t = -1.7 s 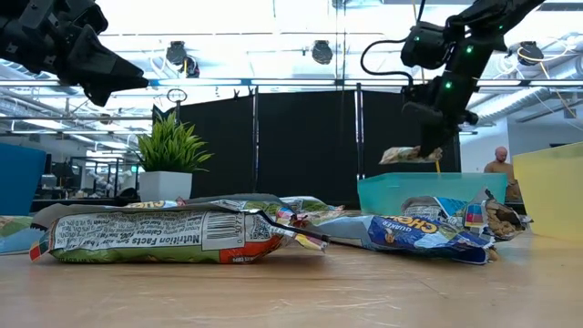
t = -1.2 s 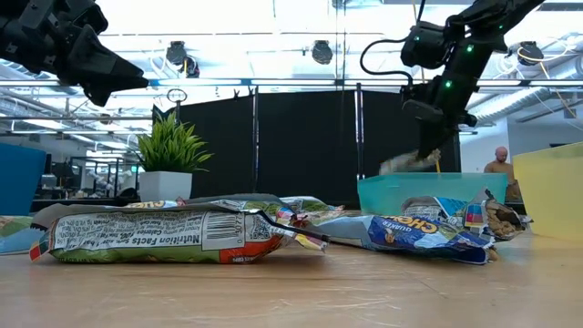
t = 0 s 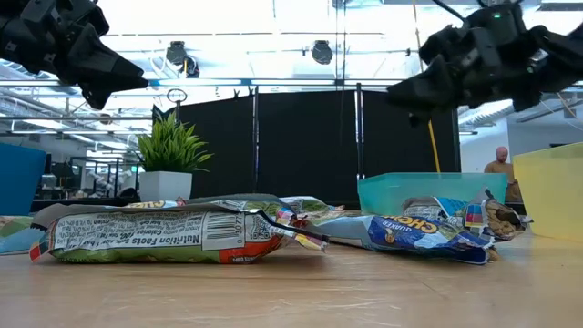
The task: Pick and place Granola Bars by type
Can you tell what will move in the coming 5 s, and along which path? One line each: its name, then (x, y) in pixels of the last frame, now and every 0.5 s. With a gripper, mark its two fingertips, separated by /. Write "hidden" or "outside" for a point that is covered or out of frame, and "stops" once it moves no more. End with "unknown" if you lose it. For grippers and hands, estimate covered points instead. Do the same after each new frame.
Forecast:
brown and silver granola bar: hidden hidden hidden hidden hidden hidden (303, 162) (292, 71) (282, 50) (283, 55) (285, 67)
robot's left gripper: (149, 83)/(146, 73) (210, 86)/(206, 77) (282, 164)/(273, 182) (291, 198)/(282, 220) (289, 209)/(283, 223) (291, 202)/(290, 203) (309, 176)/(309, 176) (287, 35)/(286, 34) (285, 48)/(284, 47) (285, 48)/(285, 48) (288, 64)/(288, 63)
robot's right gripper: (392, 86)/(389, 91) (405, 83)/(401, 89) (423, 95)/(417, 101) (418, 102)/(414, 108) (418, 101)/(413, 107) (418, 101)/(413, 107) (418, 102)/(414, 107) (412, 95)/(408, 101) (404, 82)/(400, 87) (357, 52)/(349, 54) (318, 61)/(321, 46)

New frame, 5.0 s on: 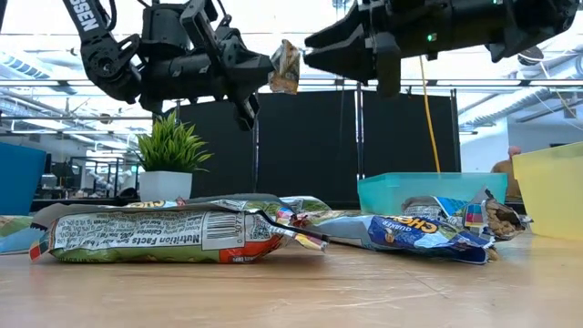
brown and silver granola bar: (285, 67) (286, 81) (279, 70) (281, 58) (290, 51) (298, 44) (336, 20) (395, 8) (411, 25) (423, 26) (427, 56)
robot's left gripper: (288, 64)/(288, 63) (290, 73)/(290, 73) (291, 77)/(291, 77) (291, 87)/(291, 86) (291, 87)/(291, 87) (292, 92)/(290, 82) (293, 96)/(290, 80) (249, 30)/(236, 13) (170, 50)/(164, 36) (157, 85)/(151, 75) (157, 95)/(152, 85)
robot's right gripper: (318, 61)/(321, 46) (313, 74)/(314, 59) (291, 68)/(298, 52) (286, 54)/(294, 41) (289, 49)/(291, 46) (296, 34)/(296, 34) outside outside (402, 2)/(402, 2) (414, 3)/(414, 3) (420, 8)/(420, 8)

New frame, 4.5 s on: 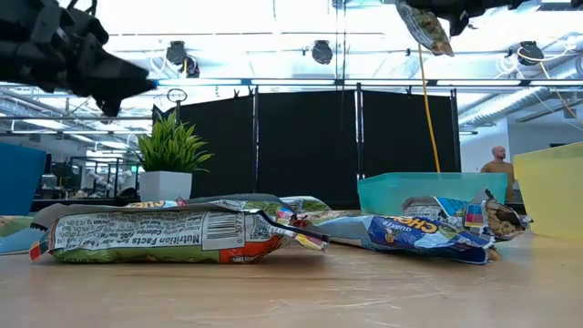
brown and silver granola bar: (423, 26) (427, 56) (427, 87) (421, 99) (416, 111) (408, 115) (403, 120) hidden hidden hidden hidden
robot's left gripper: (157, 85)/(151, 75) (157, 95)/(152, 85) stops
robot's right gripper: (414, 3)/(414, 3) (420, 8)/(420, 8) (417, 68)/(417, 68) (416, 83)/(418, 83) (415, 83)/(418, 83) (414, 84)/(420, 84) (412, 84)/(422, 85) (422, 100)/(435, 100) (400, 24)/(389, 49) (396, 87)/(380, 102) (431, 171)/(416, 175)

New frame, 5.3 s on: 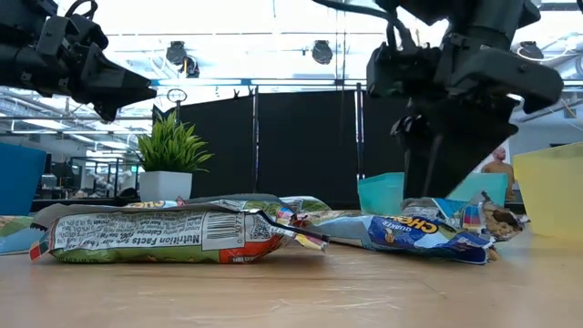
torn light blue granola bar: (463, 219) (449, 171) (435, 124) (448, 33) hidden hidden hidden hidden hidden hidden hidden
robot's right gripper: (426, 179)/(413, 182) (420, 204)/(414, 205) (406, 171)/(404, 172) (413, 66)/(412, 69) (504, 22)/(502, 26) outside/(581, 93) outside outside/(581, 97) outside/(581, 97) outside/(579, 102) (524, 57)/(515, 80)

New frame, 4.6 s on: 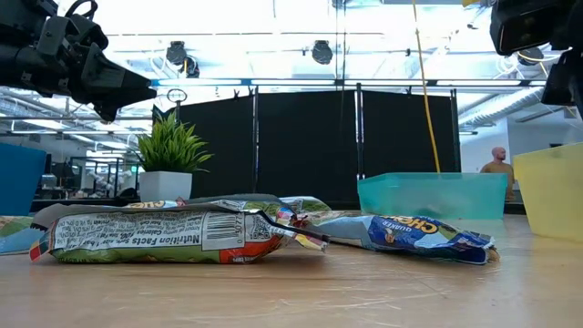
green and white granola bar: (271, 209) (271, 209) (271, 209) (271, 209) (270, 204) (265, 178) (260, 153) (290, 64) hidden hidden hidden
robot's right gripper: outside/(577, 103) (474, 4)/(462, 32) (359, 48)/(350, 65) (336, 155)/(329, 165) (333, 185)/(328, 192) (331, 203)/(330, 203) (323, 176)/(323, 176) (352, 84)/(352, 84) outside outside outside

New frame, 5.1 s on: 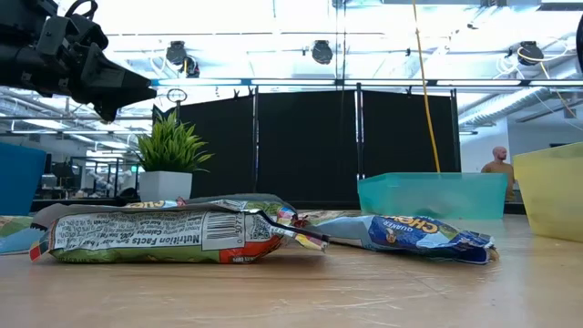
dark blue Chewy granola bar: (403, 237) (403, 237) (403, 237) (403, 237) (403, 237) (403, 237) (403, 237) (403, 237) (403, 237) (396, 232) (381, 219)
robot's right gripper: outside outside outside outside outside (555, 64)/(543, 94) (568, 87)/(552, 111) (469, 10)/(469, 11) (361, 80)/(361, 80) (361, 184)/(361, 184) (370, 205)/(370, 205)

